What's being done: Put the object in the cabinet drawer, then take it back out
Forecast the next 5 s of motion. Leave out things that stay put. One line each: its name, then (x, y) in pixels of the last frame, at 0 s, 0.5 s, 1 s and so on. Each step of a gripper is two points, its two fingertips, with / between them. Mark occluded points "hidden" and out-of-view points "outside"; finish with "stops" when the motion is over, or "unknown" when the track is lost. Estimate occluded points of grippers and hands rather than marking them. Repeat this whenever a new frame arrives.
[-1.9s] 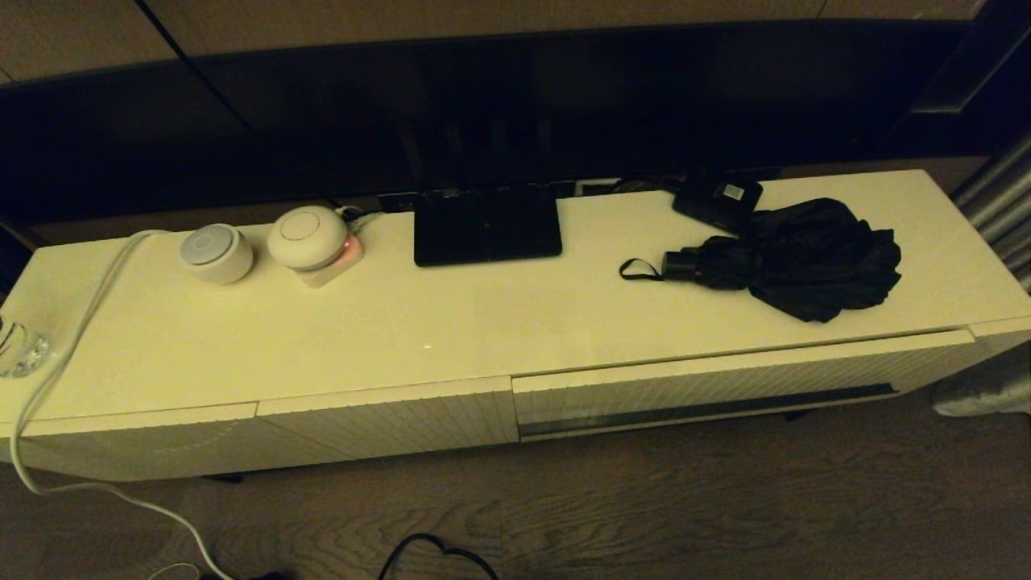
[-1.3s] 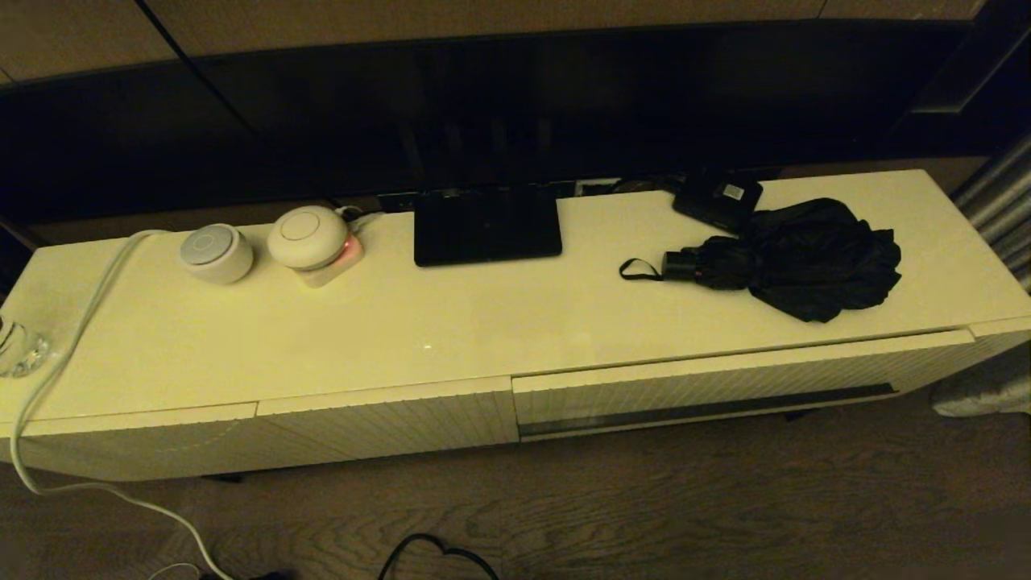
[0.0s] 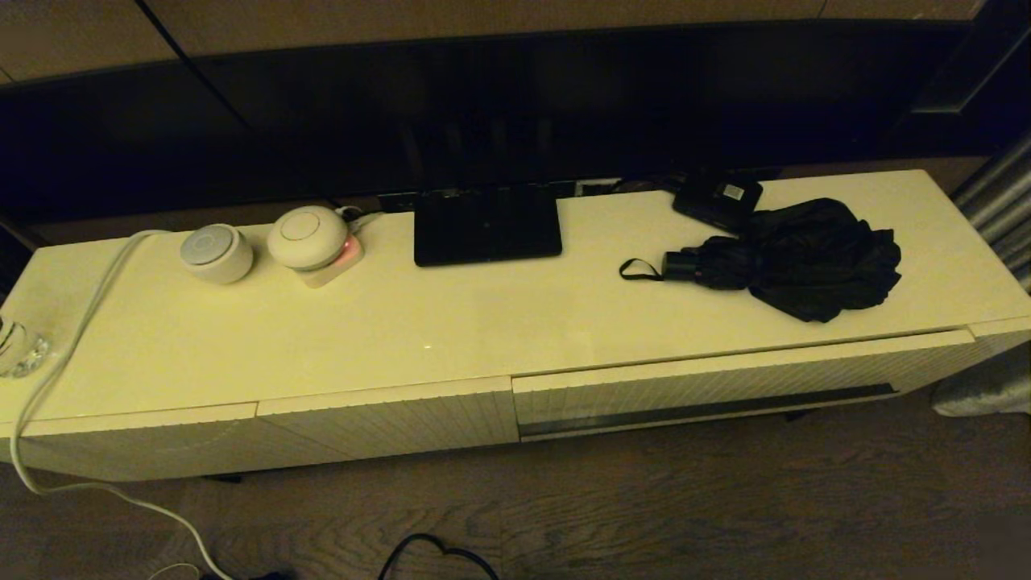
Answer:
robot's right gripper: outside outside outside (842, 417)/(843, 414) (748, 500)/(748, 498) (739, 527)/(739, 525) (730, 497)/(730, 495) (724, 469)/(723, 468) (733, 484)/(732, 482) (746, 511)/(737, 473) (743, 520)/(727, 454)

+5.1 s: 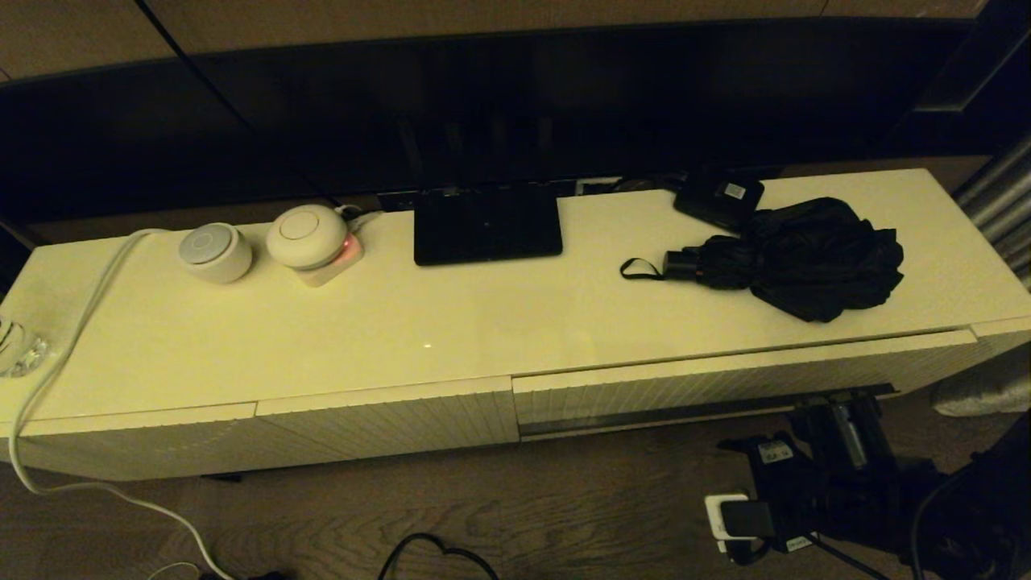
white cabinet drawer with ribbed front: (733, 385) (733, 385) (733, 385) (733, 385) (735, 387) (738, 396) (744, 412) stops
robot's right gripper: (739, 520)/(723, 451) (727, 503)/(713, 431) (712, 483)/(701, 413) (707, 478)/(696, 409) (708, 489)/(696, 419) (719, 527)/(702, 451) (744, 578)/(718, 494) (757, 578)/(730, 488) (787, 539)/(776, 485) (893, 542)/(893, 539) (954, 567)/(955, 566)

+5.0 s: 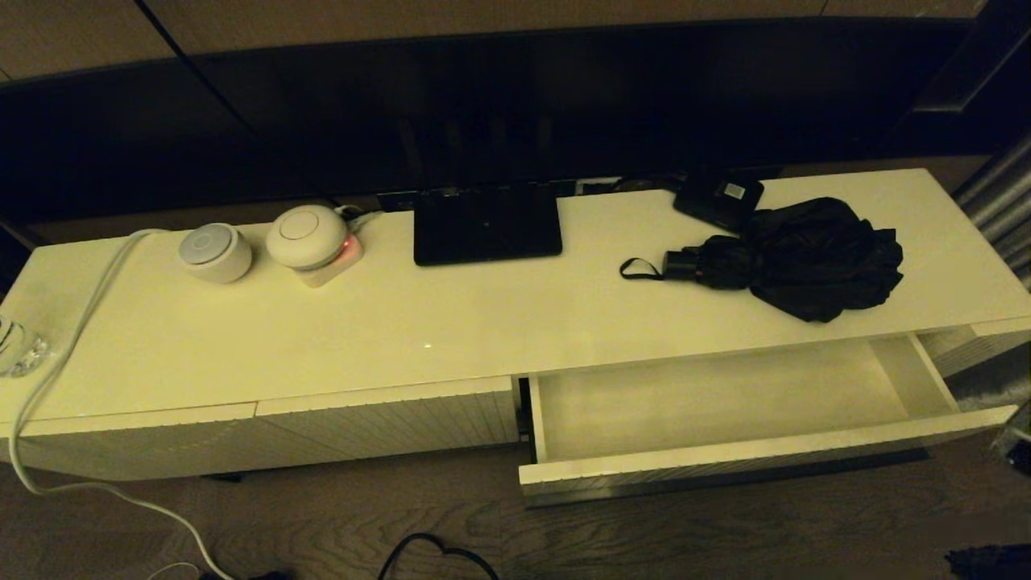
white cabinet drawer with ribbed front: (747, 417) (747, 417) (747, 417) (747, 417) (747, 417) (749, 419) (750, 423) (755, 435) (760, 451) (764, 464) (767, 474)
robot's right gripper: (954, 567)/(955, 566) (842, 462)/(844, 462) (785, 426)/(787, 426) (766, 428)/(767, 428) (766, 426)/(767, 426) (770, 434)/(772, 434) (771, 457)/(773, 457) (779, 496)/(780, 495) (797, 553)/(799, 553) outside (809, 514)/(810, 514)

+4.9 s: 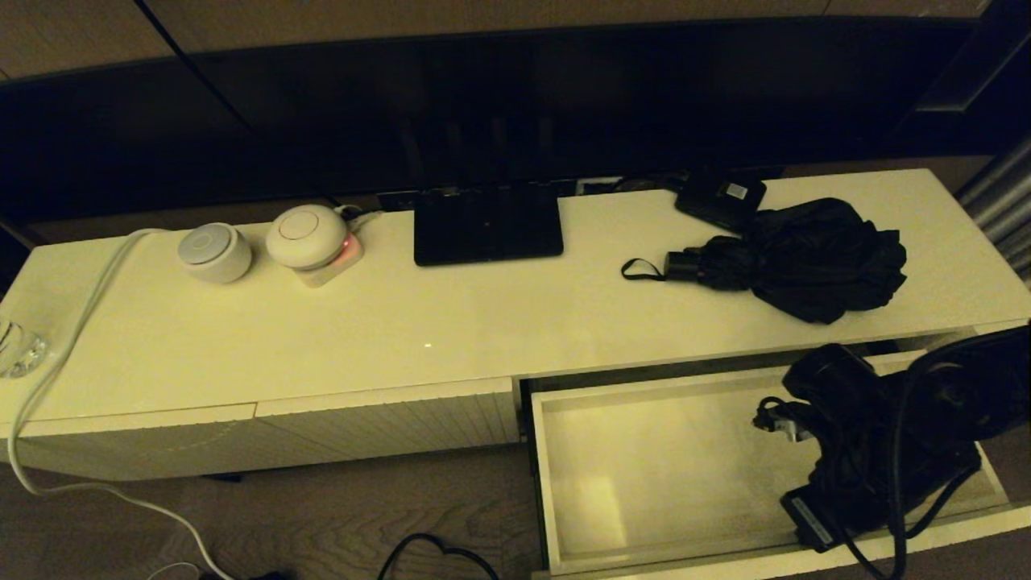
robot's right gripper: (814, 557)/(816, 556) (834, 448)/(836, 447) (878, 396)/(879, 394) (858, 346)/(859, 344) (828, 325)/(828, 323) (807, 319)/(809, 288) (777, 310)/(782, 244) (748, 303)/(759, 231) (731, 268)/(749, 194) (742, 270)/(755, 211) (752, 273)/(757, 240)

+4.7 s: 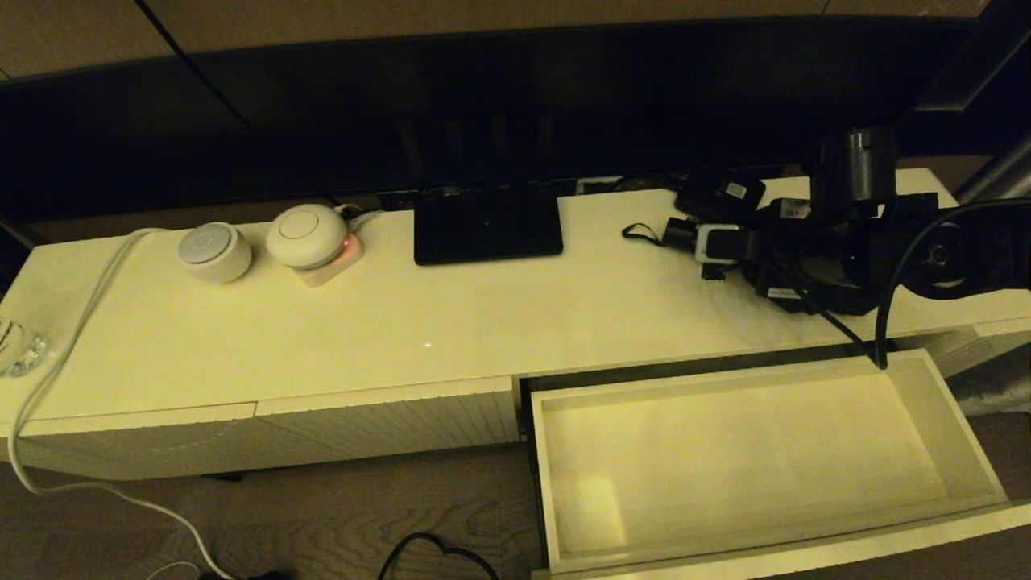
black folding umbrella: (788, 251) (792, 258) (800, 264) (834, 285) (865, 384) (837, 414) (809, 444) (791, 464) stops
robot's right gripper: (749, 272)/(757, 229) (752, 273)/(757, 240) (763, 279)/(769, 245) (803, 294)/(809, 253) (855, 421)/(853, 374) (842, 464)/(837, 420) (827, 475)/(821, 436) (839, 476)/(838, 474) (853, 438)/(853, 436) (879, 494)/(879, 492) outside

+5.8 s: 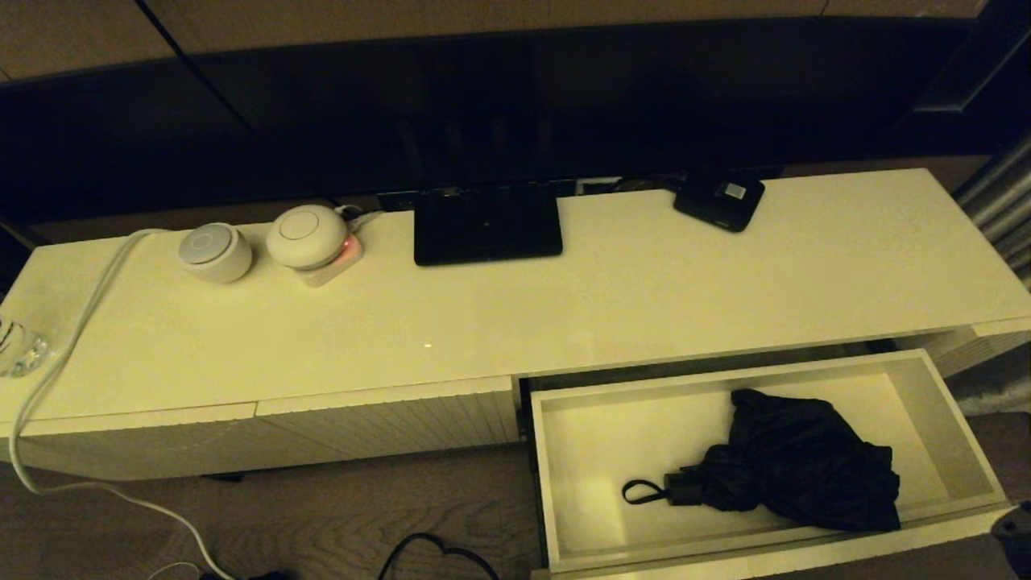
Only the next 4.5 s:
black folding umbrella: (791, 464) (789, 457) (786, 449) (772, 416) (756, 381) (744, 361) hidden hidden hidden hidden
white cabinet drawer with ribbed front: (767, 474) (765, 468) (764, 462) (755, 434) (744, 410) (739, 395) (737, 391) stops
robot's right gripper: outside outside (799, 565)/(798, 562) (769, 504)/(769, 502) (750, 457)/(750, 455) (732, 409)/(732, 408) (727, 379)/(727, 377) (745, 399)/(746, 397) (850, 517)/(850, 514) (859, 536)/(859, 534)

